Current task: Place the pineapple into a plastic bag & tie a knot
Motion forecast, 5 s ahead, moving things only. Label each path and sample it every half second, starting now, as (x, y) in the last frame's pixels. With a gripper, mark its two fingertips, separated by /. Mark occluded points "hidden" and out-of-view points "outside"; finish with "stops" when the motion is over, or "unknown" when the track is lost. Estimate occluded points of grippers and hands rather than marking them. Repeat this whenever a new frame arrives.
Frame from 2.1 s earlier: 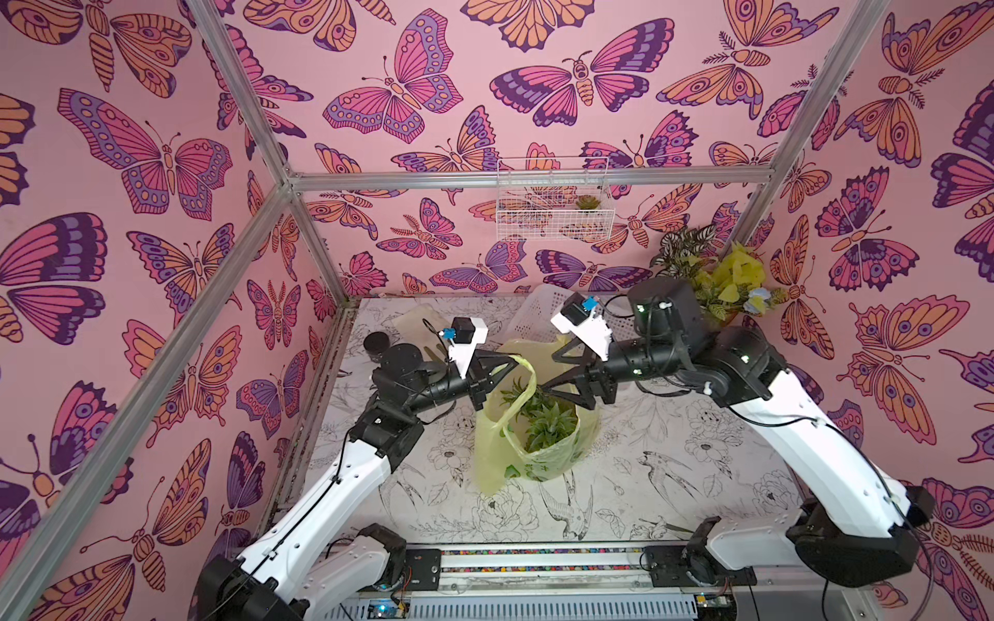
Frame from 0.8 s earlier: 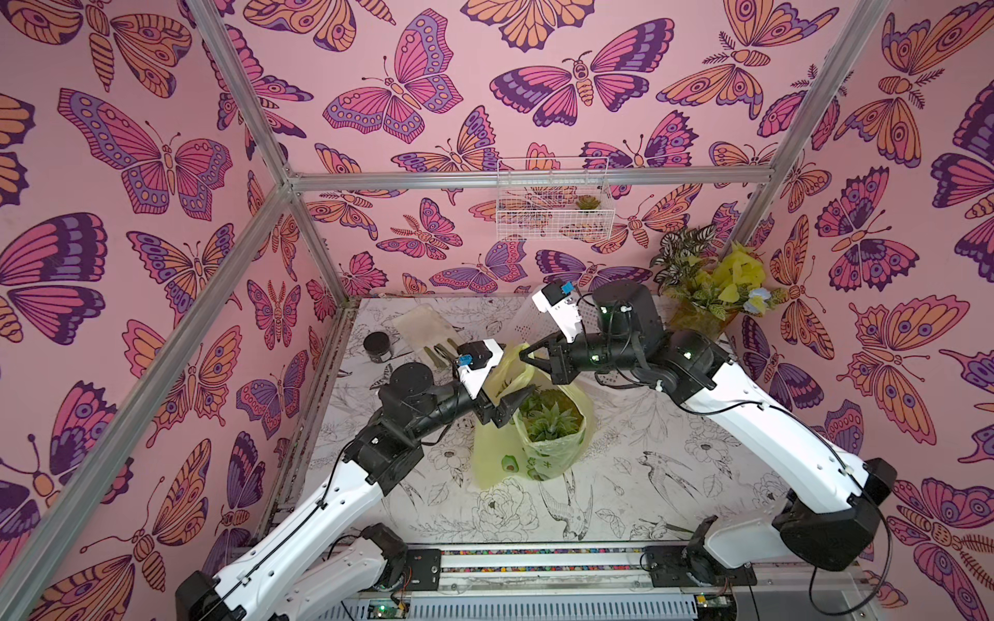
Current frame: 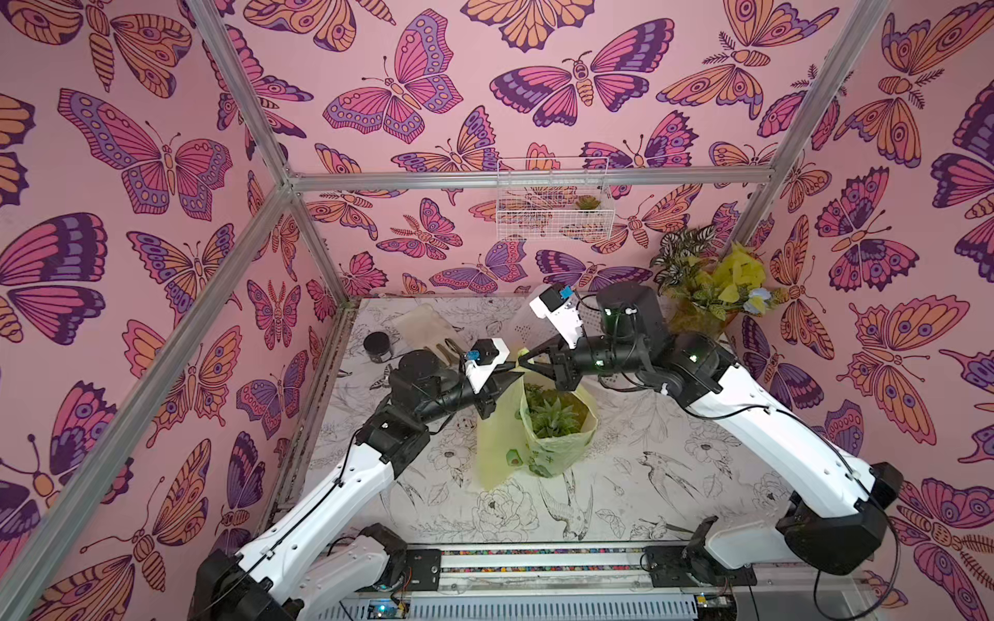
pineapple with green leaves: (553, 424) (548, 424) (542, 425) (540, 426) (538, 426) (537, 427) stops
robot's left gripper: (521, 364)/(524, 370) (518, 367)/(518, 368) (513, 369)/(513, 370) (507, 368)/(508, 368) (491, 358)/(492, 358) (505, 368)/(513, 374) (509, 363)/(522, 376) (514, 366)/(526, 379) (517, 368)/(526, 378) (522, 370)/(522, 370) (522, 370)/(522, 370)
robot's right gripper: (519, 361)/(520, 361) (556, 370)/(574, 333) (540, 389)/(537, 348) (520, 383)/(511, 357) (528, 384)/(528, 383) (514, 369)/(514, 369) (500, 369)/(500, 368) (497, 365)/(497, 365) (494, 362)/(494, 361) (505, 367)/(511, 345) (520, 341)/(544, 331)

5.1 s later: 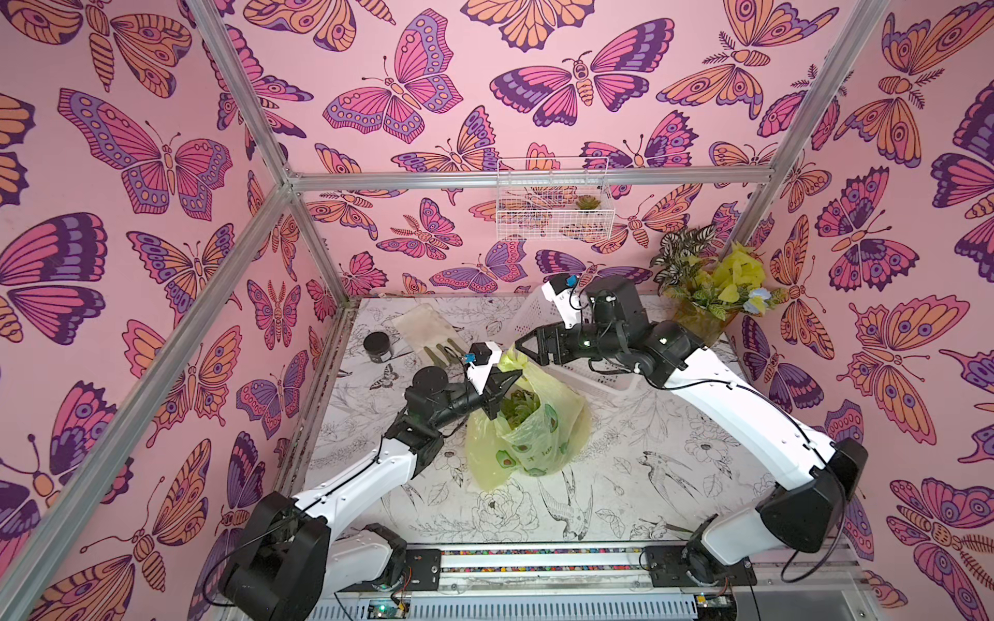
robot's left gripper: (522, 371)/(522, 371) (522, 372)/(522, 372) (505, 366)/(523, 384) (509, 371)/(529, 395) (512, 363)/(531, 385) (506, 375)/(518, 387) (511, 375)/(511, 375) (513, 365)/(513, 365) (508, 366)/(512, 368) (490, 366)/(506, 376) (487, 377)/(505, 387)
robot's right gripper: (516, 345)/(541, 338) (505, 353)/(513, 353) (505, 353)/(506, 352) (505, 357)/(506, 357) (506, 359)/(506, 359) (506, 360)/(507, 359) (513, 354)/(513, 354) (523, 385)/(523, 385) (510, 406)/(510, 405) (501, 401)/(501, 400) (495, 405)/(495, 404)

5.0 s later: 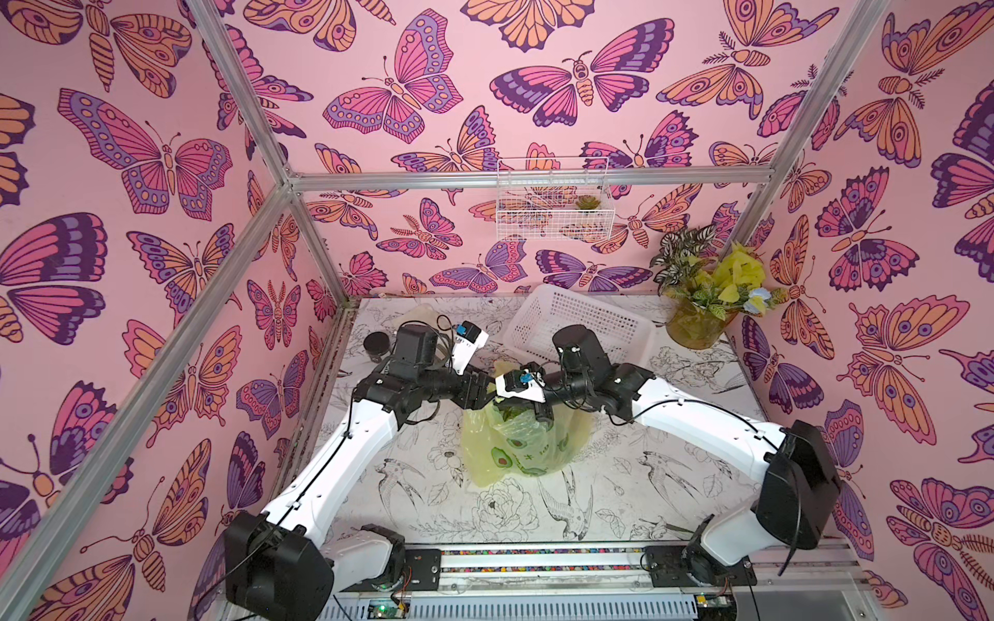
robot's left gripper: (487, 377)/(505, 387) (480, 387)/(499, 397) (494, 395)/(495, 395) (502, 391)/(502, 391) (510, 389)/(510, 389) (513, 388)/(514, 388) (514, 388)/(514, 388) (514, 389)/(515, 389) (512, 392)/(512, 393) (508, 395)/(508, 395) (473, 367)/(489, 374)
robot's right gripper: (495, 405)/(495, 404) (494, 407)/(494, 406) (493, 409)/(492, 408) (512, 438)/(505, 416) (538, 397)/(542, 386) (532, 350)/(534, 351) (512, 381)/(520, 393) (507, 380)/(524, 405) (502, 374)/(514, 401) (502, 384)/(503, 387) (502, 387)/(502, 387)

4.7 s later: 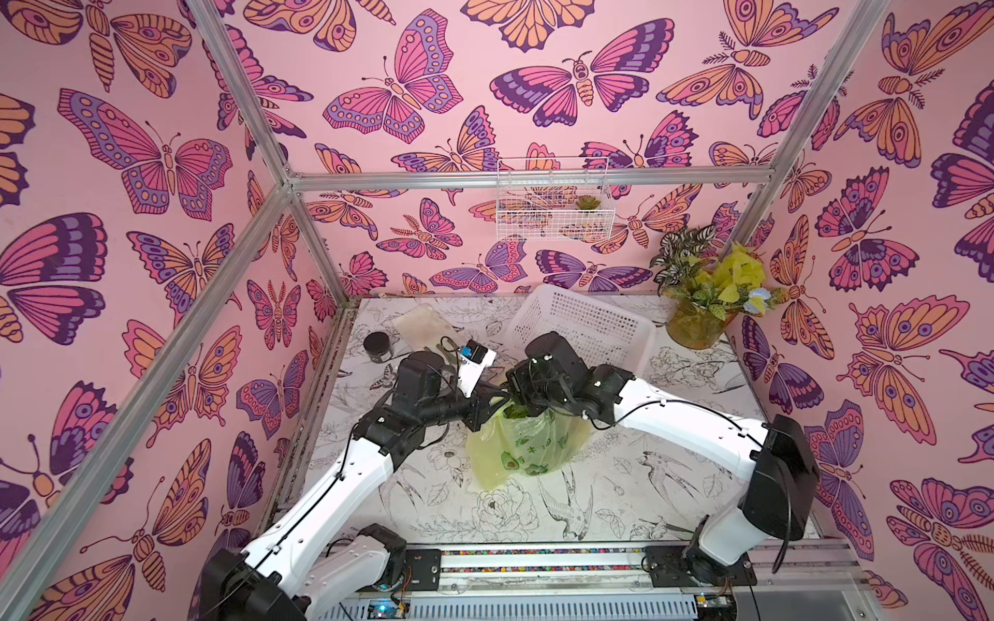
robot's left gripper: (504, 391)/(510, 396) (447, 374)/(461, 374) (492, 441)/(504, 441) (542, 459)/(554, 467) (484, 406)/(499, 415) (502, 412)/(515, 421) (524, 434)/(525, 434) (548, 443)/(549, 444) (534, 433)/(539, 441) (507, 401)/(516, 410) (538, 422)/(545, 430)
robot's right gripper: (502, 385)/(503, 386) (502, 388)/(502, 389) (482, 389)/(483, 389) (523, 407)/(523, 407) (531, 418)/(531, 418) (521, 416)/(522, 416) (510, 402)/(521, 408) (514, 401)/(521, 406) (528, 401)/(528, 402) (527, 401)/(528, 401) (519, 395)/(522, 399)

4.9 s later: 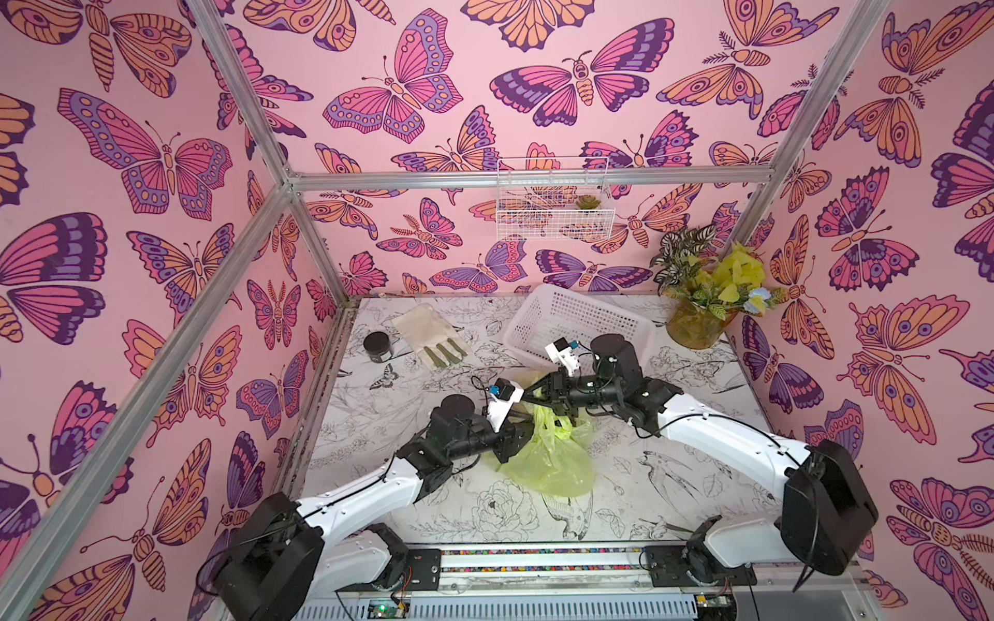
yellow-green plastic bag: (544, 436) (544, 435) (544, 435) (544, 435) (544, 435) (545, 435) (545, 435) (545, 435) (545, 435) (547, 436) (563, 446)
robot's left gripper: (533, 419)/(541, 429) (538, 419)/(544, 425) (521, 404)/(532, 415) (528, 400)/(541, 413) (537, 405)/(537, 406) (537, 406)/(538, 406) (538, 406)/(538, 406) (539, 405)/(539, 406) (539, 405)/(539, 406) (534, 403)/(534, 403) (505, 388)/(505, 389)
robot's right gripper: (520, 396)/(523, 399) (518, 392)/(521, 397) (520, 393)/(522, 397) (520, 394)/(522, 398) (520, 394)/(523, 399) (539, 395)/(549, 401) (574, 409)/(585, 407) (573, 432)/(585, 434) (559, 426)/(565, 430) (567, 432)/(568, 432) (614, 432)/(614, 432)

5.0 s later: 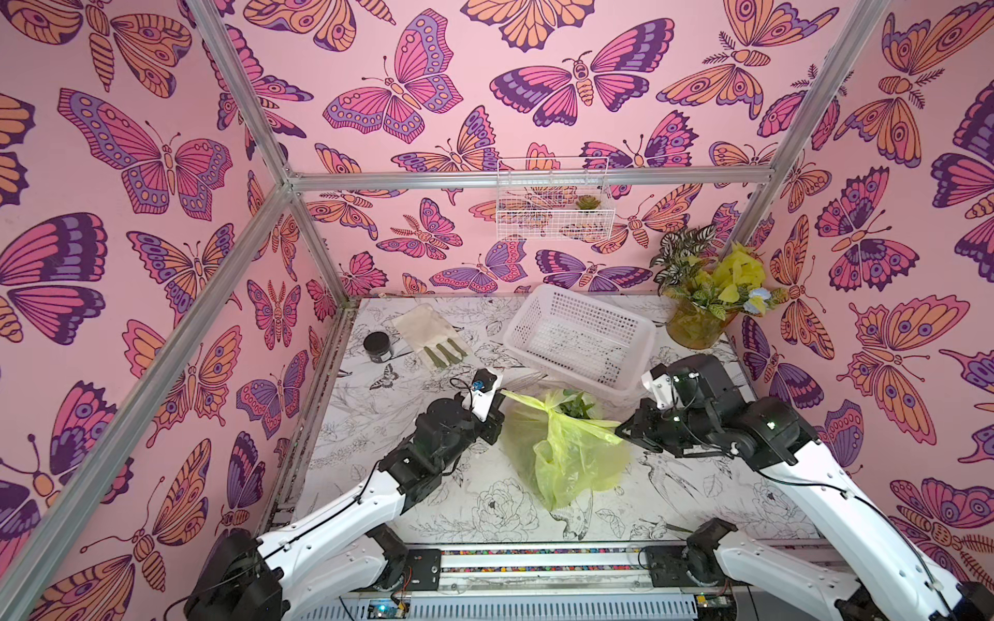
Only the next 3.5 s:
yellow-green plastic bag: (564, 447) (570, 453) (576, 460) (580, 468) stops
pineapple with green leaves: (561, 433) (565, 438) (570, 444) stops
robot's left gripper: (504, 390)/(504, 390) (495, 399)/(495, 399) (513, 406)/(514, 406) (513, 401)/(532, 425) (393, 393)/(428, 387) (371, 399)/(405, 391) (385, 388)/(421, 384) unknown
robot's right gripper: (617, 432)/(617, 432) (643, 440)/(643, 440) (643, 444)/(645, 444) (667, 425)/(705, 433) (684, 408)/(722, 420) (648, 379)/(685, 383) (645, 377)/(683, 380) unknown

